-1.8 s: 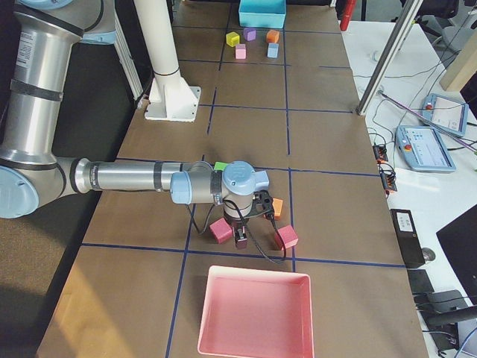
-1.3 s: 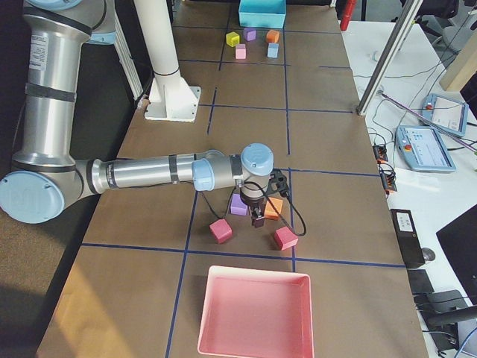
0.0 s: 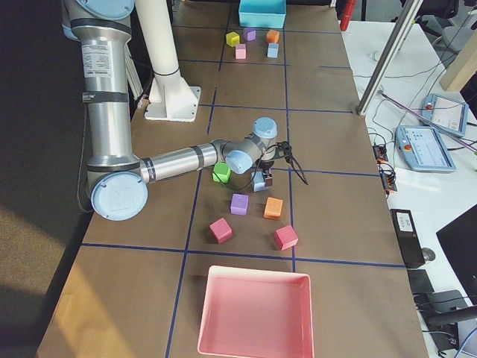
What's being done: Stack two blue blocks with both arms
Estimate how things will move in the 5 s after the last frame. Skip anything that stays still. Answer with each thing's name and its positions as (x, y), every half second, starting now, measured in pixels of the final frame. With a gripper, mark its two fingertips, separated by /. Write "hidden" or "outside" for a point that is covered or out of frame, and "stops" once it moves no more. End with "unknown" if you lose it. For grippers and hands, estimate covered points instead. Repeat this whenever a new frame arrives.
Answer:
light blue block: (260, 181) (260, 181) (263, 168) (270, 129) (264, 102) (261, 102) stops
robot's left gripper: outside outside outside outside outside outside outside outside outside (272, 1)/(269, 7) (268, 24)/(267, 31)
robot's right gripper: (262, 168)/(267, 185) (259, 174)/(263, 188) (261, 169)/(264, 179) (271, 122)/(272, 130) (265, 99)/(264, 106) (260, 100)/(259, 106) (266, 93)/(264, 104) (291, 103)/(292, 117) (300, 157)/(308, 176) (255, 215)/(263, 239) (240, 219)/(247, 244)

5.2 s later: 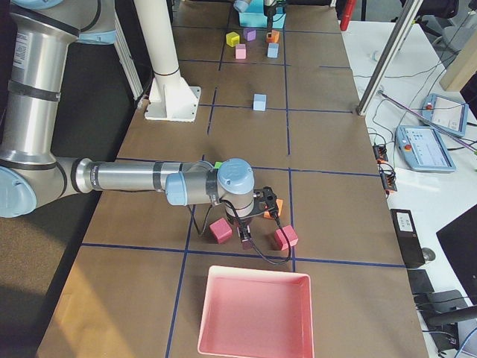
light blue block: (273, 50) (273, 50) (273, 51) (273, 52) (274, 56) (273, 65) (264, 86) (263, 88) (262, 91) stops
robot's left gripper: (269, 31)/(268, 39) (273, 42)/(273, 49) (271, 48)/(270, 56) (271, 51)/(270, 58) (274, 54)/(273, 59) (271, 65)/(270, 70) (262, 86)/(261, 92) (257, 92)/(257, 99) (261, 86)/(260, 97) (272, 68)/(269, 77) (279, 36)/(274, 44)

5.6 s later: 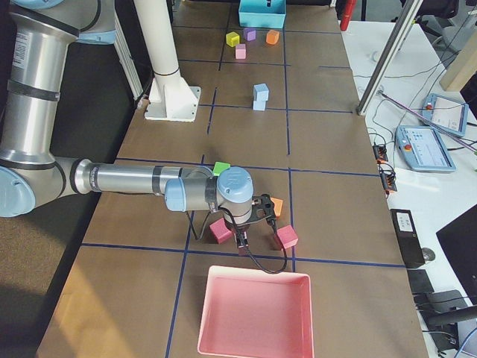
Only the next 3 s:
robot's left gripper: (271, 3)/(267, 9) outside/(256, 6) outside/(253, 3) stops

